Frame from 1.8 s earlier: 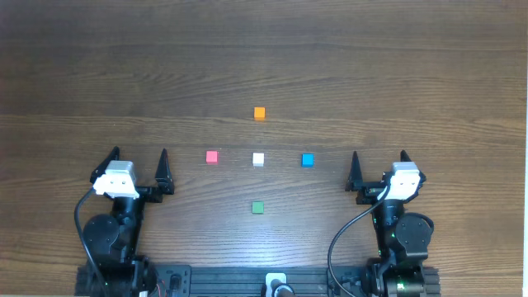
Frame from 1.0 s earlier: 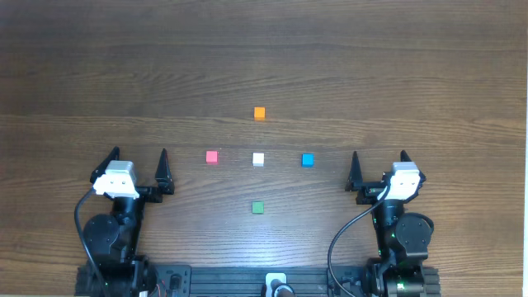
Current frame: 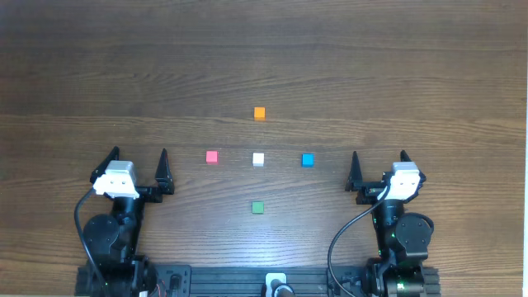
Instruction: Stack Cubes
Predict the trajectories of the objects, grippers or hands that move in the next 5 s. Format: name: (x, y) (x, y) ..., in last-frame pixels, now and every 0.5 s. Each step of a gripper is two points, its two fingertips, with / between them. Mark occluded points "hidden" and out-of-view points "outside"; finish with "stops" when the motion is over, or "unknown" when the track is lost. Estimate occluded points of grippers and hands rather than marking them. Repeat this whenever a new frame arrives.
robot's left gripper: (121, 148)/(165, 150) (151, 140)/(190, 146) (205, 139)/(242, 140) (199, 154)/(234, 150) (200, 159)/(228, 156) (204, 160)/(224, 158) (209, 158)/(219, 157) (213, 157)/(221, 157) (252, 144)/(260, 144) (257, 150)/(265, 150) (258, 153)/(265, 152)

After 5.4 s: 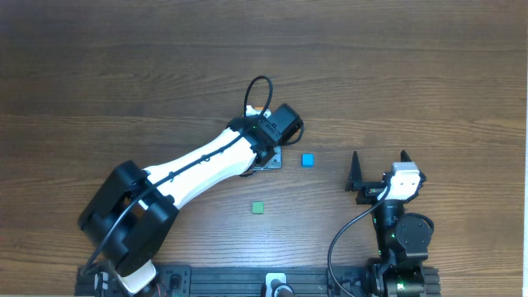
robot's left gripper: (257, 154)/(265, 154) (258, 155)/(265, 154) (255, 155)/(269, 154) (252, 148)/(277, 147) (251, 109)/(275, 105) (252, 112)/(273, 110) (255, 114)/(270, 112) (260, 117)/(266, 116) (257, 112)/(264, 111) (259, 148)/(267, 148) (262, 153)/(269, 152)

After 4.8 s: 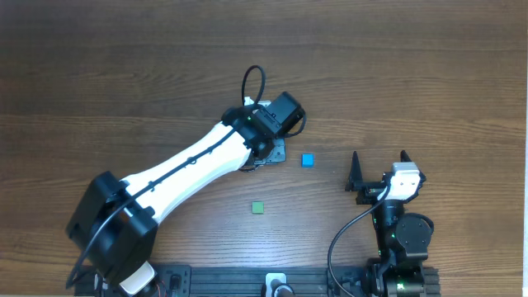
robot's left gripper: (262, 150)/(270, 149) (261, 153)/(269, 152) (258, 154)/(266, 154) (259, 154)/(267, 153) (259, 154)/(267, 153) (259, 154)/(267, 154) (258, 155)/(266, 154) (256, 155)/(269, 154) (246, 156)/(278, 153) (212, 100)/(253, 87) (119, 85)/(165, 72)

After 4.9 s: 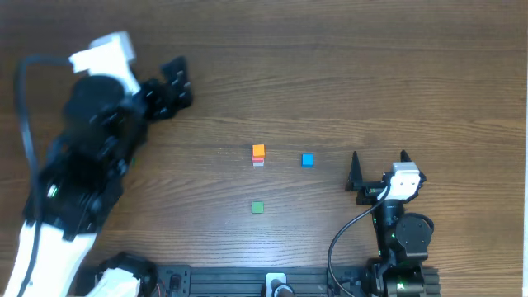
robot's left gripper: (134, 74)/(180, 59) (106, 131)/(151, 127) (129, 141)/(173, 147) (125, 146)/(170, 150) stops
robot's right gripper: (359, 152)/(404, 151) (359, 152)/(404, 151) (359, 152)/(404, 151) (359, 152)/(404, 151) (359, 152)/(404, 151) (359, 152)/(404, 151) (357, 152)/(401, 150) (339, 144)/(376, 138) (276, 169)/(307, 158) (244, 205)/(284, 198) (242, 203)/(282, 200)

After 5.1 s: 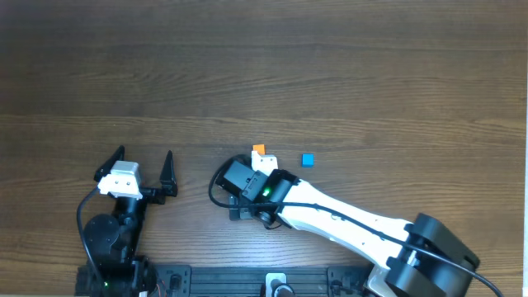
robot's right gripper: (241, 203)/(281, 201) (241, 210)/(279, 208) (244, 211)/(281, 209) (251, 209)/(274, 209) (254, 209)/(271, 209) (255, 208)/(266, 208) (258, 209)/(263, 209) (255, 177)/(260, 177) (259, 150)/(264, 150) stops

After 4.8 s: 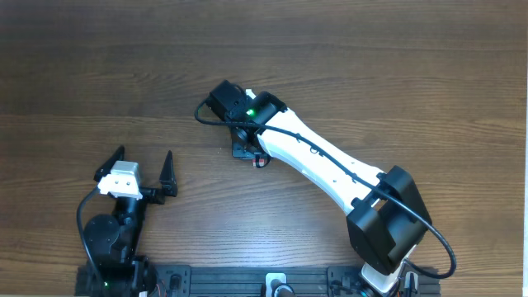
robot's right gripper: (259, 147)/(264, 147) (257, 147)/(262, 147) (256, 148)/(261, 148) (248, 149)/(270, 148) (239, 148)/(278, 147) (279, 129)/(324, 130) (294, 154)/(332, 154) (292, 160)/(326, 160) (295, 159)/(324, 160) (301, 159)/(316, 160) (304, 160)/(313, 160)

